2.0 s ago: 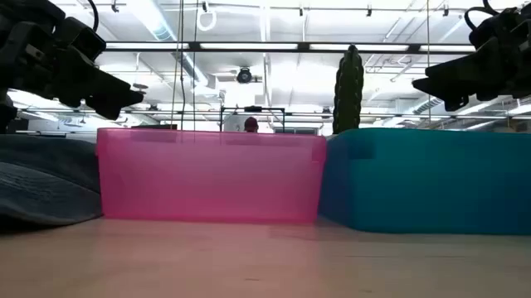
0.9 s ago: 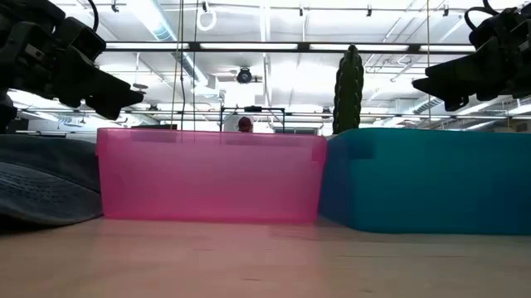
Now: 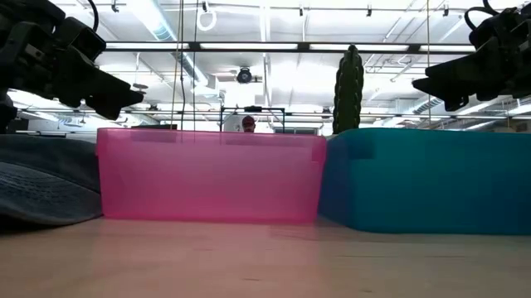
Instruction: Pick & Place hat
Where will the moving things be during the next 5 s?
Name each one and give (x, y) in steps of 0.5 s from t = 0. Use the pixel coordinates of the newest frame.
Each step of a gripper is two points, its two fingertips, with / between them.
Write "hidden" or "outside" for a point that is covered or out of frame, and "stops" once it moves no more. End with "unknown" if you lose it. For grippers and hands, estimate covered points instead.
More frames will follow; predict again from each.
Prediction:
robot's right gripper: (425, 72)/(414, 84) (425, 72)/(414, 84) (425, 72)/(414, 84) (425, 72)/(414, 84) (424, 74)/(413, 84) outside outside outside outside outside outside

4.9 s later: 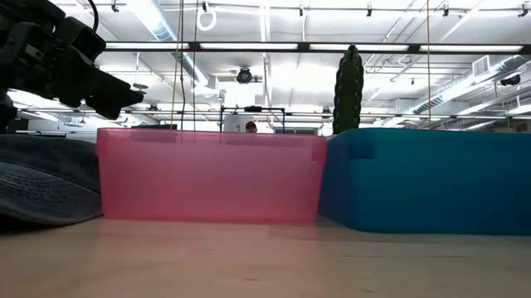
robot's right gripper: outside outside outside outside outside/(409, 2) (405, 55)/(423, 60) (412, 85)/(433, 89) (403, 114)/(422, 119) (412, 153)/(432, 156) (413, 173)/(433, 178) (418, 178)/(425, 179)

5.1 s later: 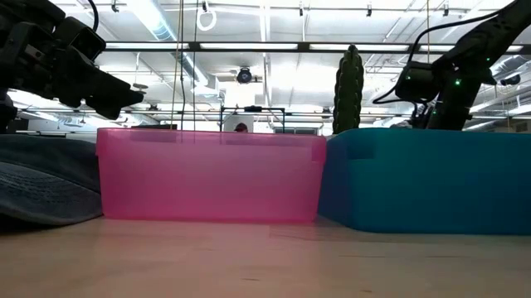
dark baseball cap: hidden (441, 139) (420, 110) (399, 80) (398, 84) (391, 131) hidden hidden hidden hidden hidden
robot's right gripper: (420, 178)/(422, 178) (407, 130)/(407, 130) (393, 79)/(393, 79) (402, 58)/(402, 58) (416, 64)/(416, 64) (416, 115)/(416, 115) (416, 145)/(415, 146) (410, 149)/(392, 150) (416, 91)/(394, 108) (486, 54)/(474, 83) outside

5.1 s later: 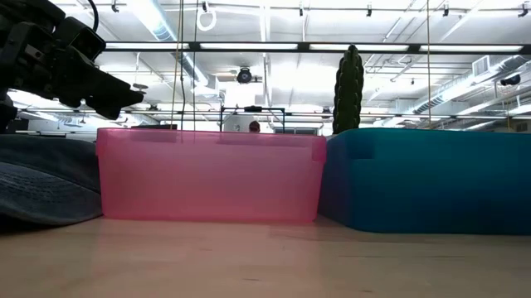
dark gray baseball cap: hidden hidden hidden hidden (466, 52) (420, 79) (407, 129) (403, 156) (399, 159) stops
robot's right gripper: outside outside outside outside (485, 11)/(485, 11) (425, 53)/(425, 53) (427, 111)/(427, 111) (435, 146)/(435, 146) (424, 144)/(422, 144) (421, 116)/(402, 121) (339, 88)/(334, 88)

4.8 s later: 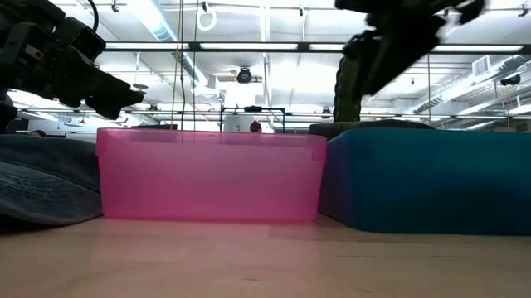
robot's left gripper: (141, 99)/(128, 89) (141, 98)/(128, 88) (144, 98)/(132, 91) (146, 98)/(135, 90) (153, 86)/(147, 83) (154, 88)/(149, 84) (154, 93)/(154, 90) (141, 101)/(145, 98) (140, 99)/(147, 96) (131, 126)/(134, 126) (108, 151)/(109, 150)
robot's right gripper: (367, 95)/(353, 100) (330, 50)/(323, 55) outside outside outside/(438, 9) (450, 23)/(432, 34) (433, 67)/(421, 71) stops

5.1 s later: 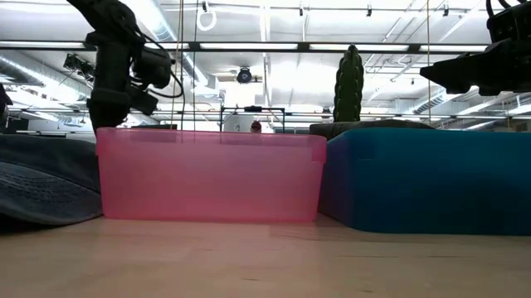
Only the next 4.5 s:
dark olive baseball cap: hidden hidden hidden hidden hidden hidden hidden (129, 137) (139, 97) (140, 91)
robot's left gripper: (103, 151)/(104, 151) (115, 153)/(116, 152) (116, 153)/(117, 151) (120, 155)/(122, 154) (114, 175)/(115, 175) (117, 175)/(117, 175) (127, 153)/(127, 153) (127, 115)/(127, 115) (139, 77)/(139, 77) (141, 69)/(141, 69)
robot's right gripper: (433, 68)/(421, 73) (433, 68)/(421, 73) (433, 68)/(421, 73) (433, 68)/(421, 73) (433, 68)/(421, 72) (433, 68)/(421, 73) (433, 68)/(421, 73) (433, 68)/(421, 72) (445, 17)/(428, 35) (440, 4)/(427, 23)

